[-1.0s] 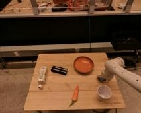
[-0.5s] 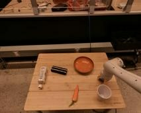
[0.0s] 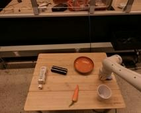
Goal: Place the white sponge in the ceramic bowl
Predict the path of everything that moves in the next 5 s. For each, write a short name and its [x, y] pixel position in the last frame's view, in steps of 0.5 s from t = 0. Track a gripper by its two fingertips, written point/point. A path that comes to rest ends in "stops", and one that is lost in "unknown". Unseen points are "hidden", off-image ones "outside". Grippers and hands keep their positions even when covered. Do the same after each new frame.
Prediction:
white sponge: [107, 77] [105, 73] [102, 70] [100, 68] [98, 66] [98, 65] [97, 64] [96, 64] [95, 63] stops
robot's right gripper: [100, 80]/[99, 79] [99, 76]/[98, 75] [96, 73]/[95, 72] [93, 71]/[93, 71] [92, 70]/[91, 70] [91, 69]/[90, 68] [90, 68]/[90, 68] [90, 68]/[89, 67] [90, 67]/[89, 67] stops

